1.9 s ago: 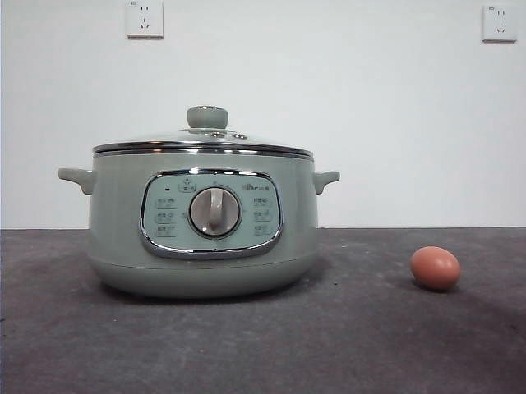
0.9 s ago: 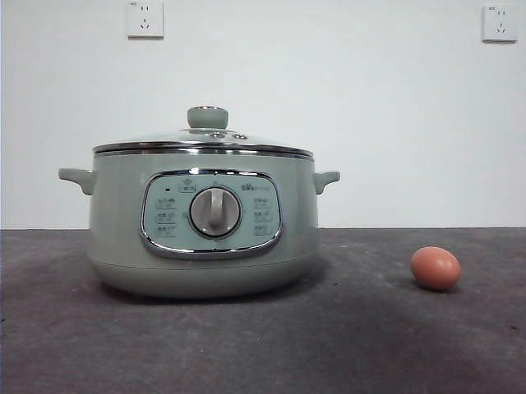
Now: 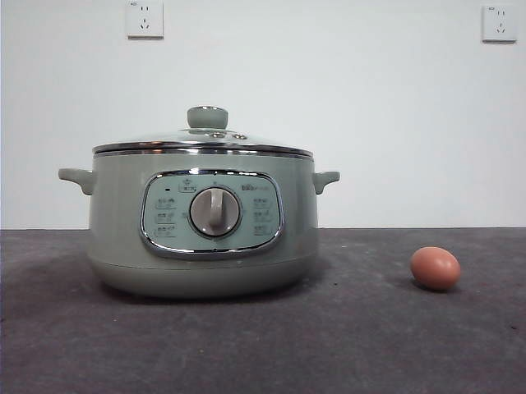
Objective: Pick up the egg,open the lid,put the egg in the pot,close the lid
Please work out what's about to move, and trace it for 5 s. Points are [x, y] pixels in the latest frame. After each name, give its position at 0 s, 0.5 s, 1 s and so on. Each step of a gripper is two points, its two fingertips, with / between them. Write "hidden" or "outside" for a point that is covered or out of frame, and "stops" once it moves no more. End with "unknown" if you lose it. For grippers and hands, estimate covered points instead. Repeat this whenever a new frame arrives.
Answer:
glass pot lid: [203, 139] [203, 139] [203, 139] [203, 139] [203, 139] [203, 139] [201, 133] [174, 29] hidden hidden hidden
brown egg: [436, 268] [436, 268] [436, 268] [436, 268] [436, 268] [436, 268] [436, 268] [436, 268] [436, 268] [436, 268] [434, 245]
left gripper: outside outside outside [152, 65]/[204, 33] [182, 130]/[236, 120] [192, 126]/[227, 122] [191, 124]/[226, 121] outside outside outside outside
right gripper: outside outside outside outside outside outside outside [486, 8]/[524, 23] [401, 191]/[477, 206] [400, 264]/[471, 268] [410, 248]/[455, 245]

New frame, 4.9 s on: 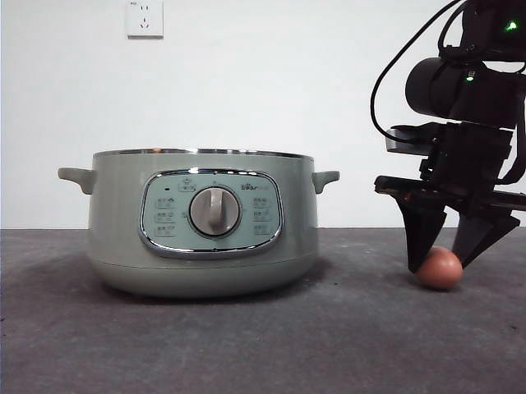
glass pot lid: hidden hidden hidden hidden hidden hidden hidden [153, 8] [185, 81] [204, 128] [201, 134]
brown egg: [438, 268] [415, 157] [269, 68] hidden hidden hidden hidden hidden hidden hidden hidden
left gripper: outside outside outside outside outside outside outside outside [190, 94]/[227, 92] [193, 109]/[229, 106] [191, 119]/[227, 115]
right gripper: [413, 272]/[459, 268] [392, 158]/[437, 158] [249, 64]/[286, 75] [201, 168]/[239, 176] [176, 217]/[225, 223] outside outside outside outside outside outside

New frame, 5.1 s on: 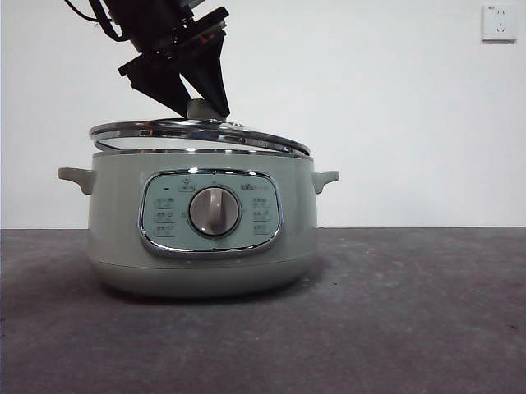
left gripper: [191, 119]/[226, 116] [192, 123]/[227, 120] [193, 126]/[229, 122] [181, 112]/[222, 99] outside outside outside outside outside outside outside

